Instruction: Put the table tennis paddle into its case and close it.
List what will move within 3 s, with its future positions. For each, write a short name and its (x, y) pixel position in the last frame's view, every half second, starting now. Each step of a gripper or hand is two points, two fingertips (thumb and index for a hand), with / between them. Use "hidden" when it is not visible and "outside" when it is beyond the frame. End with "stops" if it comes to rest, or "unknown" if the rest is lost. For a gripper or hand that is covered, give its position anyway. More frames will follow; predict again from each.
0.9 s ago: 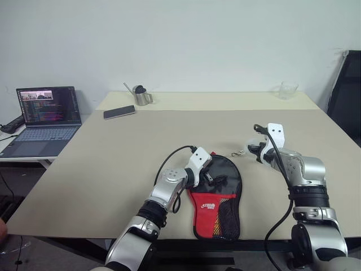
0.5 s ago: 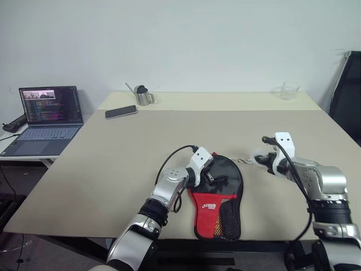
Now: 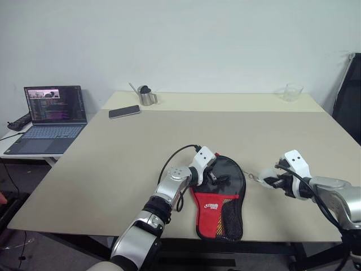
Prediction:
red and black paddle case: (219, 198) (222, 199) (224, 200) (226, 201) (226, 201) (223, 201) (222, 201)
white plush zipper charm: (267, 178) (272, 212) (278, 248) (277, 258) (271, 254) (241, 266) (232, 265)
left gripper: (229, 179)/(230, 176) (232, 180)/(234, 177) (236, 180)/(236, 177) (238, 181)/(238, 178) (237, 181)/(238, 178) (230, 176)/(228, 170) (211, 158)/(201, 138)
right gripper: (265, 178)/(263, 181) (272, 213)/(270, 216) (280, 251)/(277, 256) (283, 260)/(279, 267) (280, 236)/(275, 262) (281, 208)/(281, 236) (272, 158)/(269, 181)
human hand: (2, 196)/(6, 203) (3, 191)/(16, 205) (11, 183)/(27, 202) (14, 180)/(31, 199) (12, 180)/(28, 198) (5, 183)/(16, 195) outside

